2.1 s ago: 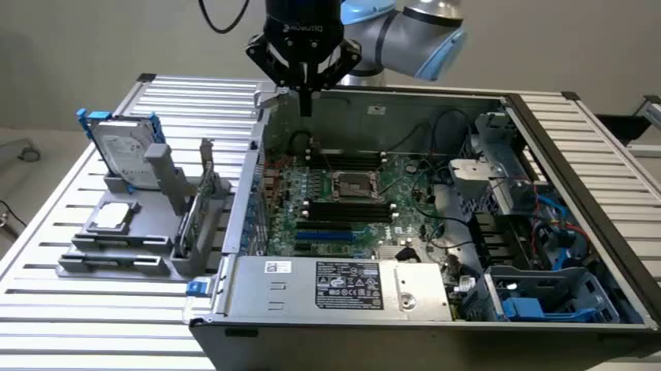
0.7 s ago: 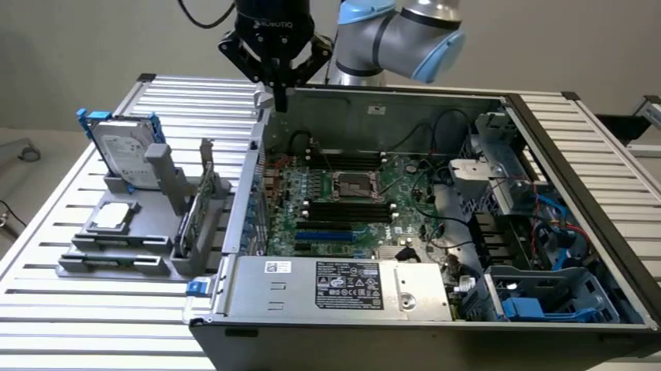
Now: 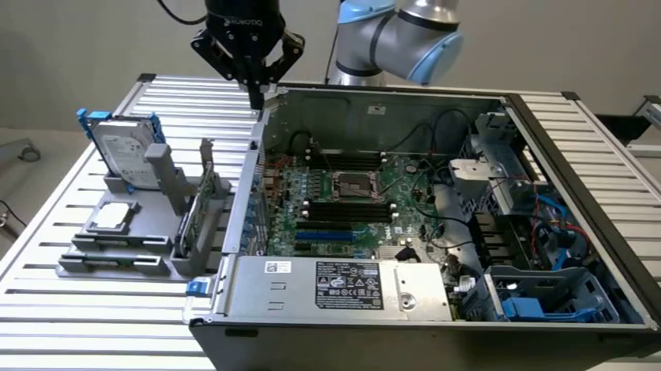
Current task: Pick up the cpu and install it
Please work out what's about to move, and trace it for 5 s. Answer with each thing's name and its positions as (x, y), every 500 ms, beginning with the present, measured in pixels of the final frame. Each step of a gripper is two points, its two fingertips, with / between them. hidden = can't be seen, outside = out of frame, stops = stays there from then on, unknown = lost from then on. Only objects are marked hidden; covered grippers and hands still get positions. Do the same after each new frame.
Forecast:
gripper: (257, 106)/(256, 106) (240, 107)/(239, 107) (223, 108)/(223, 108) (207, 109)/(207, 109) (190, 110)/(190, 110) (174, 111)/(174, 111) (158, 112)/(158, 112) (142, 113)/(142, 113) (127, 114)/(127, 114) (112, 116)/(111, 116) (97, 117)/(96, 117)

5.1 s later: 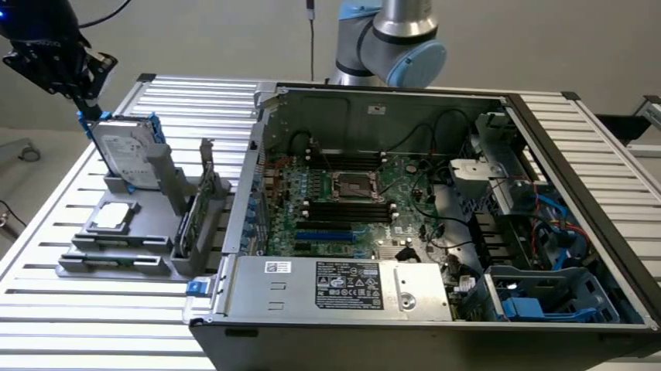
gripper: (94, 118)/(93, 118) (85, 124)/(84, 124) (78, 131)/(77, 131) (78, 131)/(77, 131) (78, 131)/(77, 131) (80, 131)/(76, 131) (87, 132)/(67, 130) (94, 133)/(60, 130) (98, 138)/(63, 135) (101, 143)/(66, 140) (103, 148)/(69, 145)

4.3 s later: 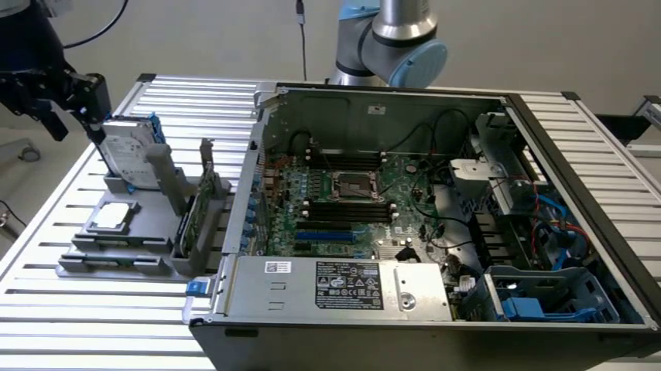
gripper: (100, 141)/(65, 138) (102, 146)/(68, 143) (103, 152)/(69, 149) (102, 161)/(68, 158) (101, 172)/(66, 169) (101, 180)/(66, 177) (105, 186)/(71, 183) (110, 191)/(76, 188) (113, 195)/(80, 192) (116, 199)/(83, 196) (118, 202)/(85, 200)

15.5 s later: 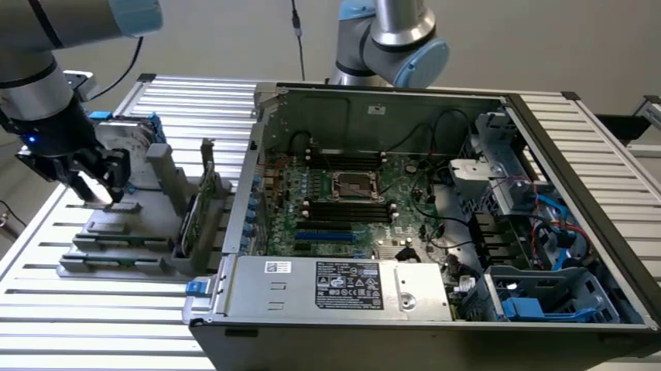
silver square CPU: (101, 195) (94, 186) (89, 178) (91, 169) (95, 159) (100, 148) (114, 140) (127, 131) (140, 123) (157, 118) (175, 118)
gripper: (118, 199)/(89, 197) (112, 190)/(82, 188) (108, 181)/(77, 179) (109, 173)/(77, 170) (113, 163)/(80, 161) (120, 153)/(86, 151) (132, 144)/(98, 141) (146, 134)/(111, 132) (161, 126)/(126, 123) (178, 123)/(142, 120) (195, 122)/(160, 119)

